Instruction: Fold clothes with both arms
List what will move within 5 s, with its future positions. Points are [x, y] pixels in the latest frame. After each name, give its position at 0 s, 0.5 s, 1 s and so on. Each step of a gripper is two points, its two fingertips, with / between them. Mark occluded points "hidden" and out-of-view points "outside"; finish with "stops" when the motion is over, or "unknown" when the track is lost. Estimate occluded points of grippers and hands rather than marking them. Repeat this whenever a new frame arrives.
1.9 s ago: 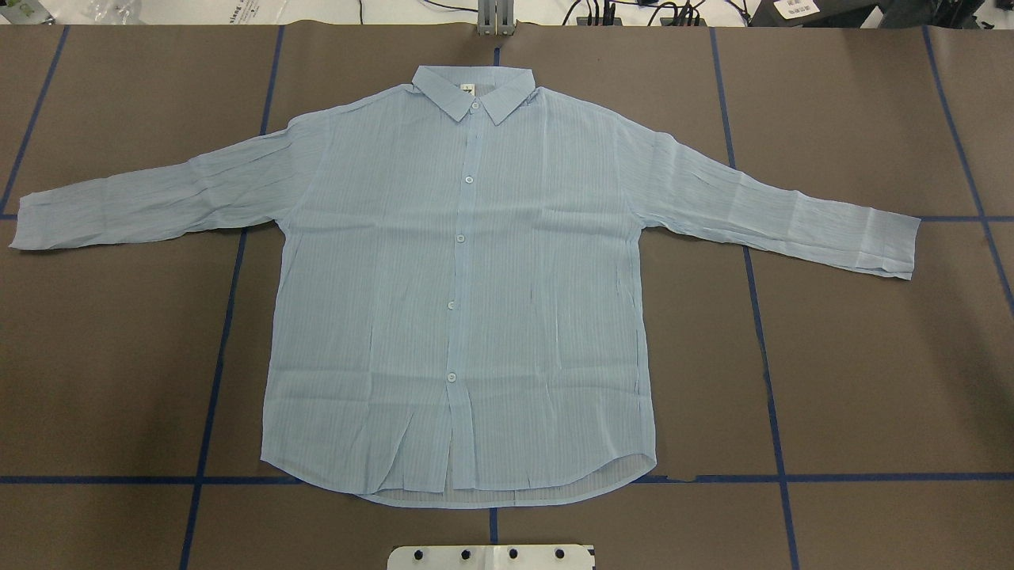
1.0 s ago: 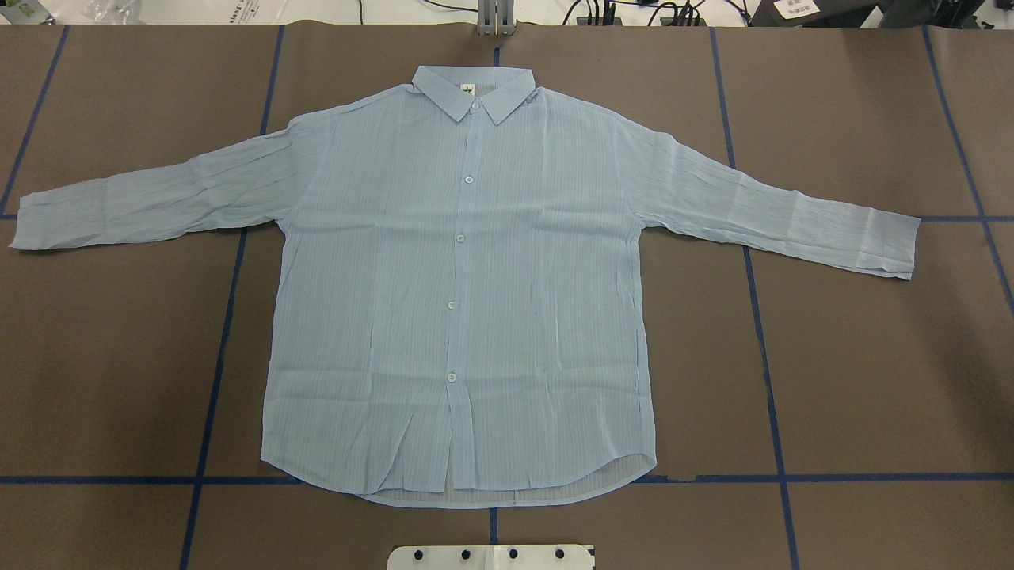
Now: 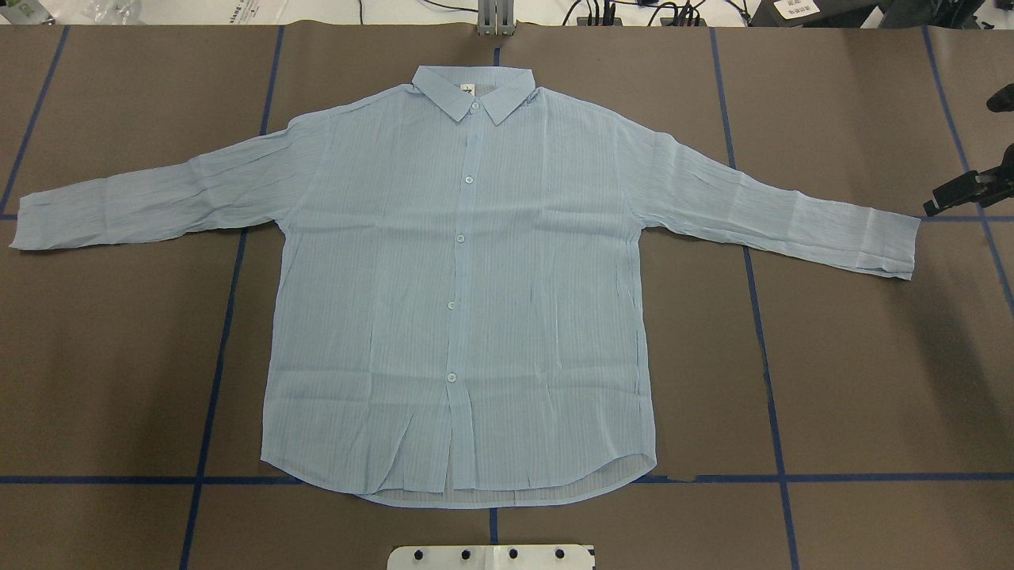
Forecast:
robot's right gripper: [932, 210]/[982, 202] [890, 212]/[936, 202] [886, 219]/[926, 209] [884, 218]/[921, 210] [888, 224]/[921, 216] [891, 228]/[923, 220] [900, 226]/[906, 225] [896, 221]/[897, 221] [881, 186]/[881, 186] [799, 128]/[799, 128] [647, 126]/[648, 126]

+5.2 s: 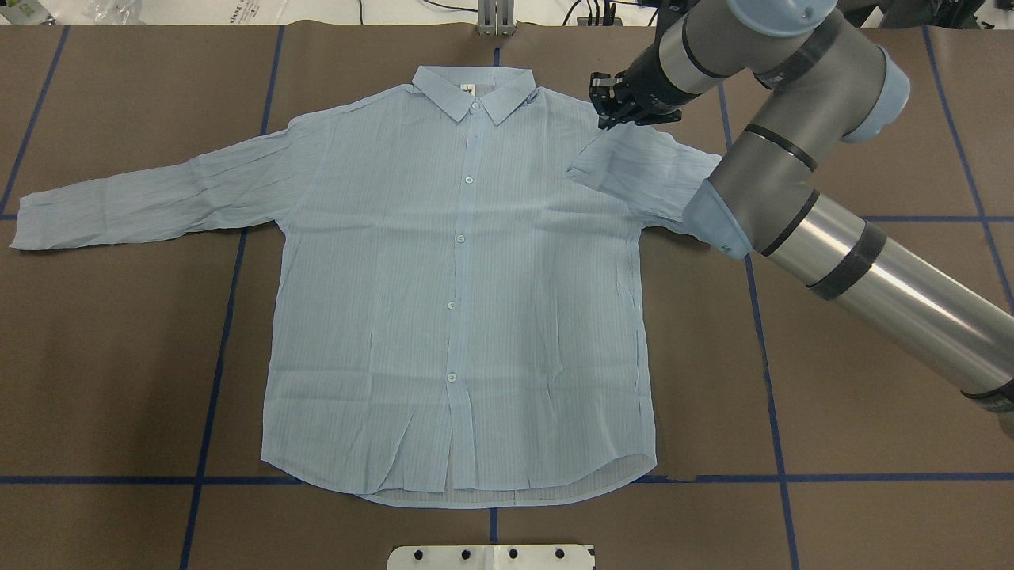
robot's left gripper: outside outside outside outside outside outside outside outside outside/[27, 211] [5, 241]/[42, 228] [6, 246]/[41, 234]
robot's right gripper: [599, 123]/[600, 124] [500, 130]/[501, 130] [416, 143]/[417, 143] [400, 164]/[401, 164] [377, 156]/[379, 156] [344, 142]/[395, 144] [392, 139]/[455, 143] [515, 163]/[579, 157] [588, 174]/[654, 161] stops

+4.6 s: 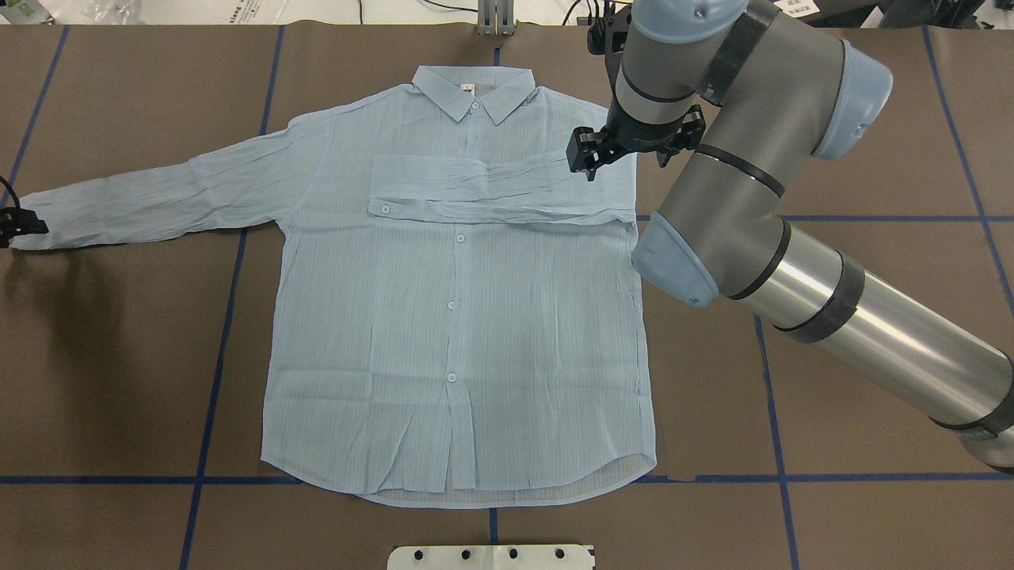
light blue button-up shirt: [428, 285] [428, 285] [427, 285] [426, 285] [426, 285] [427, 285] [432, 285] [438, 286] [449, 289] [460, 293] [462, 293]
robot's left gripper: [5, 242]/[43, 228] [5, 247]/[40, 235] [2, 250]/[33, 240] [13, 245]/[33, 239] [16, 242]/[30, 239] [27, 234]/[28, 234] [56, 195]/[57, 195] [150, 117]/[151, 117] [323, 117]/[324, 117] [429, 149]/[430, 148] [472, 177]/[473, 176]
robot's right gripper: [591, 175]/[656, 162] [589, 175]/[655, 162] [588, 174]/[654, 162] [591, 175]/[656, 163] [594, 179]/[660, 167] [594, 182]/[660, 169] [619, 197]/[685, 185] [659, 217]/[726, 206] [716, 245]/[783, 233] [740, 255]/[808, 242] [741, 255]/[809, 243]

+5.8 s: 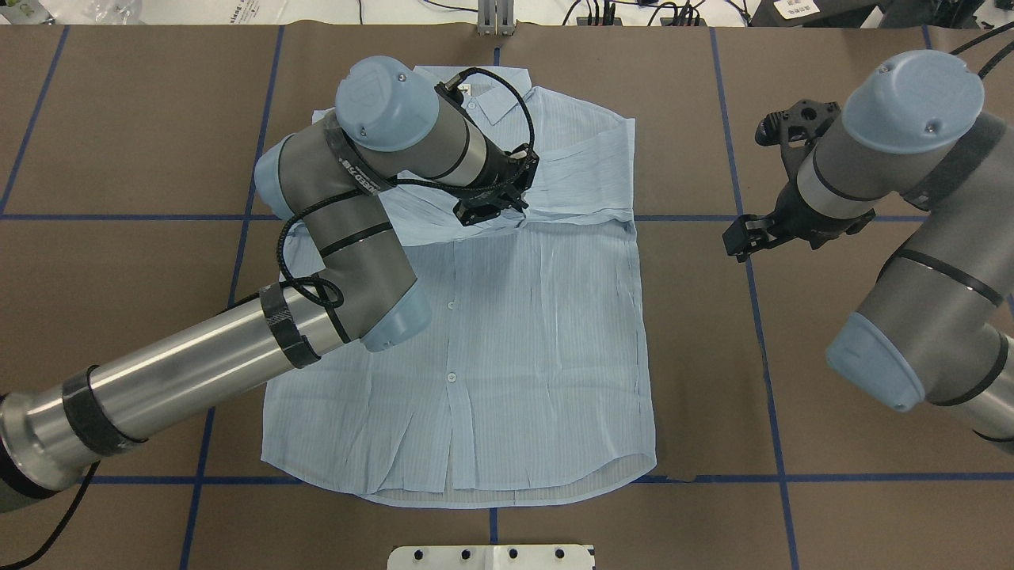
robot's left gripper: [520, 205]/[521, 204] [538, 230]/[540, 229] [528, 248]/[562, 224] [462, 268]/[515, 239] [371, 297]/[427, 275] [327, 309]/[383, 292] [322, 310]/[379, 293] stops
robot's right gripper: [740, 256]/[808, 243] [736, 255]/[804, 244] [734, 256]/[801, 244] [705, 265]/[770, 257] [642, 334]/[706, 332] [612, 399]/[676, 398] [629, 437]/[693, 434] [632, 454]/[691, 450] [637, 462]/[679, 458] [642, 461]/[673, 458] [643, 456]/[675, 454]

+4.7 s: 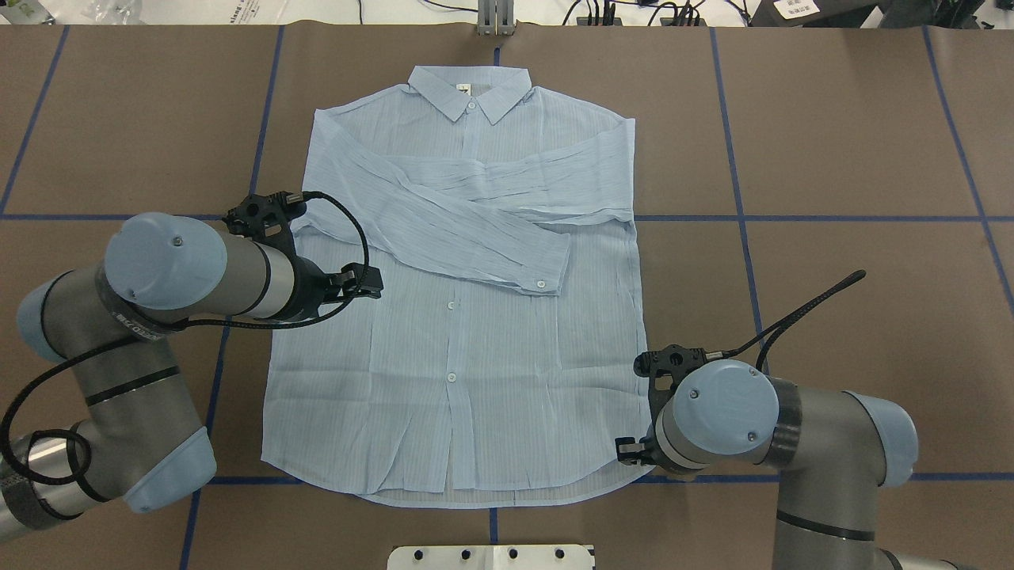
robot's left gripper: [319, 309]/[376, 291] [318, 307]/[374, 289] [316, 306]/[373, 288] [312, 307]/[369, 289] [273, 328]/[331, 311] [247, 380]/[306, 365] [258, 424]/[312, 411] [259, 436]/[308, 425] [260, 450]/[308, 440] [260, 452]/[302, 443] [266, 451]/[285, 447]
robot's right gripper: [642, 459]/[674, 456] [644, 456]/[675, 453] [645, 456]/[670, 454] [654, 455]/[654, 455] [639, 449]/[640, 449] [635, 445]/[635, 445] [633, 442]/[634, 442] stops

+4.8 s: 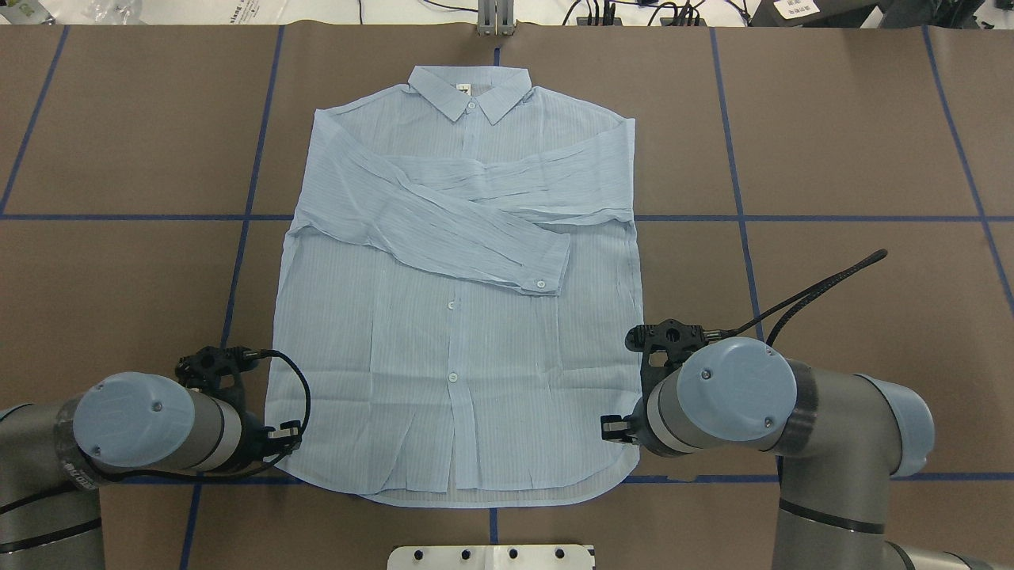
light blue button-up shirt: [464, 295] [464, 295] [463, 293] [459, 289] [460, 284] [461, 276] [461, 265] [463, 249] [464, 220] [464, 204] [462, 191]
robot's left gripper: [261, 452]/[291, 446] [270, 451]/[284, 448] [273, 445]/[274, 445] [255, 441]/[256, 441] [259, 430]/[259, 430] [260, 425]/[260, 425] [259, 425]/[260, 425] [261, 389]/[261, 389] [247, 307]/[247, 307] [267, 218]/[268, 218] [276, 153]/[276, 153]
robot's right gripper: [635, 437]/[636, 437] [637, 435]/[637, 435] [637, 426]/[637, 426] [642, 403]/[642, 403] [648, 390]/[648, 390] [657, 378]/[657, 378] [662, 369]/[662, 369] [670, 346]/[670, 346] [668, 290]/[669, 290] [659, 219]/[660, 219] [640, 157]/[640, 157]

